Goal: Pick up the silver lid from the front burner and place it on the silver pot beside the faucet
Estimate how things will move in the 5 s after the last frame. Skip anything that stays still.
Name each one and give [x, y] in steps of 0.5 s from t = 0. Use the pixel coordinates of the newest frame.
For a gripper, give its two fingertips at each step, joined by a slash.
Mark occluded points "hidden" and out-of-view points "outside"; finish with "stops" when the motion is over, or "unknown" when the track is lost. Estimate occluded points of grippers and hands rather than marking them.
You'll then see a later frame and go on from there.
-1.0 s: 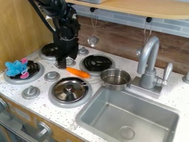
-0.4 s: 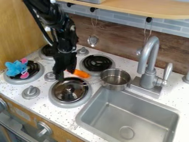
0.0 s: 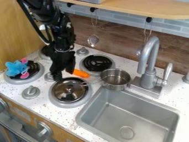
silver lid: [69, 91] [69, 91] [69, 91] [69, 91] [68, 92] [60, 87] [66, 80] [70, 77] [76, 73] [91, 74] [106, 75]
black robot gripper: [58, 82]/[71, 74] [59, 88]/[72, 80] [61, 95]/[73, 87] [63, 94]/[71, 89] [65, 93]/[69, 90] [56, 89]/[62, 85] [62, 82]/[68, 78] [67, 80]/[72, 76] [73, 75]/[78, 71] [88, 76]/[93, 73] [103, 78]/[108, 74]

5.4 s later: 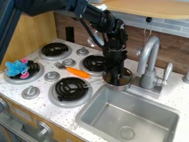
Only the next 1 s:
black robot gripper: [115, 79]/[120, 75] [111, 76]/[120, 71] [108, 74]/[120, 66]

